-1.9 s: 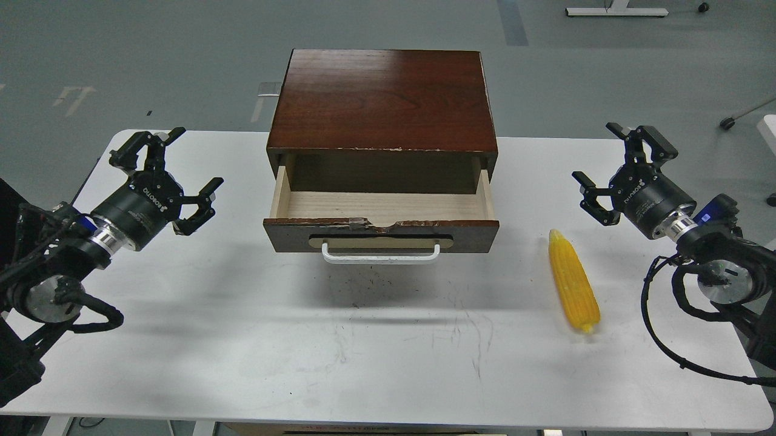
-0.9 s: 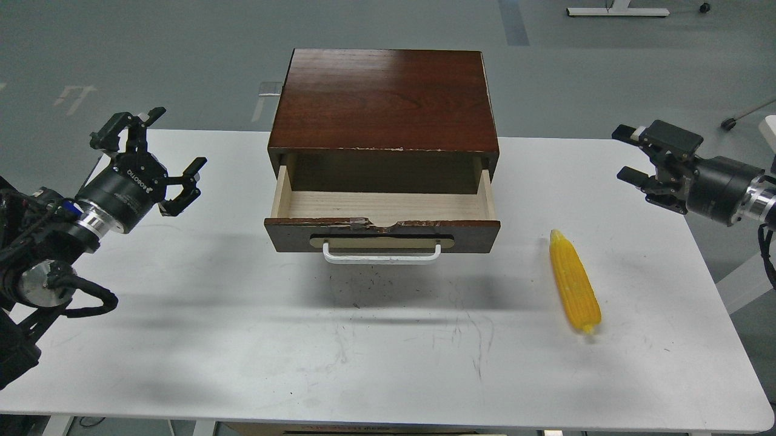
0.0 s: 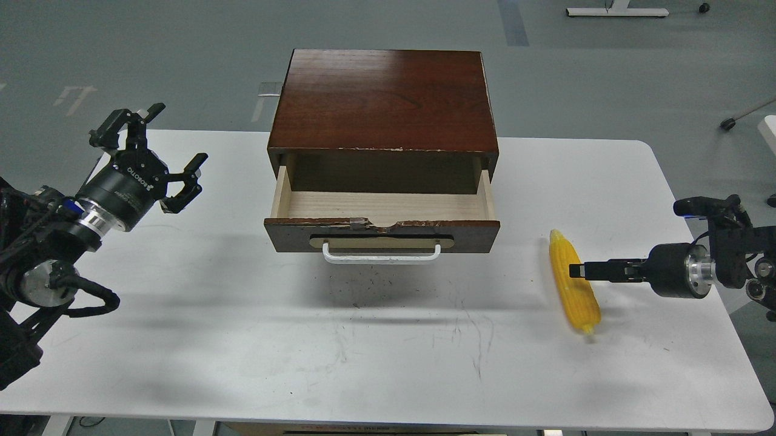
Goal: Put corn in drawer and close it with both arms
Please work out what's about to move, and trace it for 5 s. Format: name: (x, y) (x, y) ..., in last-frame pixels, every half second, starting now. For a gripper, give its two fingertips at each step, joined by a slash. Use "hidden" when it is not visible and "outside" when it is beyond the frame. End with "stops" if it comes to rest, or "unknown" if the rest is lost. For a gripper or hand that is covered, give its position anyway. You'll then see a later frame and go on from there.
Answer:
yellow corn cob: (574, 281) (577, 280) (594, 238) (560, 148) (448, 110) (379, 140) (383, 163) (385, 186) stops
robot's left gripper: (144, 99)/(187, 144) (144, 100)/(188, 144) (144, 100)/(187, 145) (143, 99)/(187, 143) (139, 94)/(184, 139) (132, 90)/(177, 136) (128, 88)/(173, 135) (127, 89)/(173, 135) (124, 66)/(171, 114) (143, 59)/(184, 109) (218, 27)/(233, 59)
robot's right gripper: (570, 268)/(604, 269) (568, 283)/(582, 282) (587, 258)/(593, 258) (580, 123)/(587, 121) (446, 118)/(450, 110) (402, 158)/(403, 146) (408, 191)/(409, 158) (406, 194)/(410, 137) (427, 54)/(465, 30) (594, 24)/(586, 73) (619, 105)/(599, 151)

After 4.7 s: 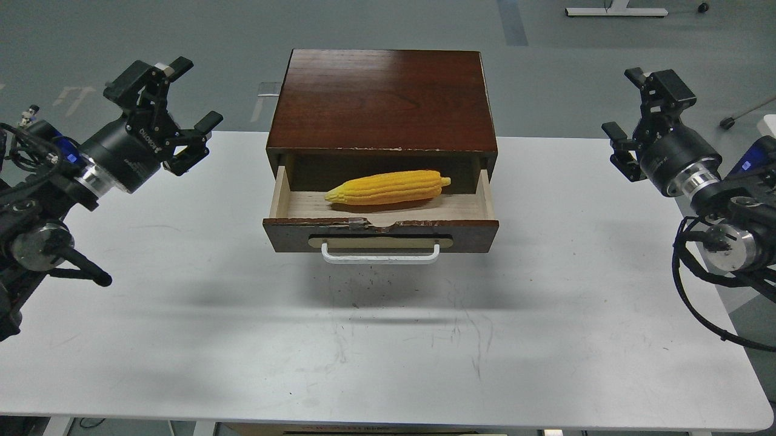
wooden drawer with white handle: (382, 211) (382, 211) (382, 211) (382, 211) (382, 211) (382, 211) (382, 210) (380, 208) (378, 202) (379, 190) (380, 179)
robot's left gripper: (165, 52)/(199, 101) (278, 26)/(279, 28) (419, 152)/(419, 152) (422, 269)/(422, 269) (401, 282)/(401, 282) (394, 272)/(394, 272) (382, 264)/(382, 264) (372, 250)/(372, 250) (369, 242)/(369, 242) (363, 228)/(363, 228) (363, 216)/(363, 216)
robot's right gripper: (630, 62)/(607, 112) (620, 110)/(601, 155) (620, 121)/(601, 166) (620, 128)/(602, 173) (623, 134)/(606, 178) (624, 136)/(607, 180) (624, 137)/(607, 181) (624, 141)/(607, 185) (624, 142)/(607, 186) (624, 147)/(608, 190) (624, 151)/(608, 195)

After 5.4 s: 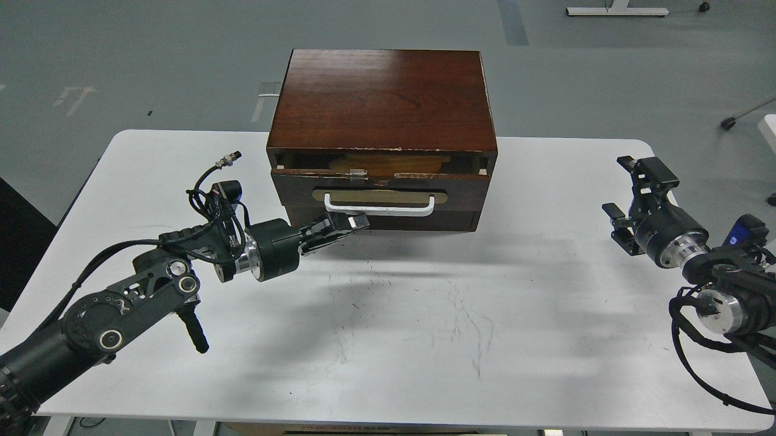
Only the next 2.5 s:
wooden drawer with white handle: (381, 170) (381, 162) (382, 156) stops
robot's left gripper: (360, 206)/(360, 206) (352, 194)/(352, 194) (350, 190)/(350, 190) (348, 186)/(348, 186) (359, 197)/(355, 203) (249, 61)/(273, 113)

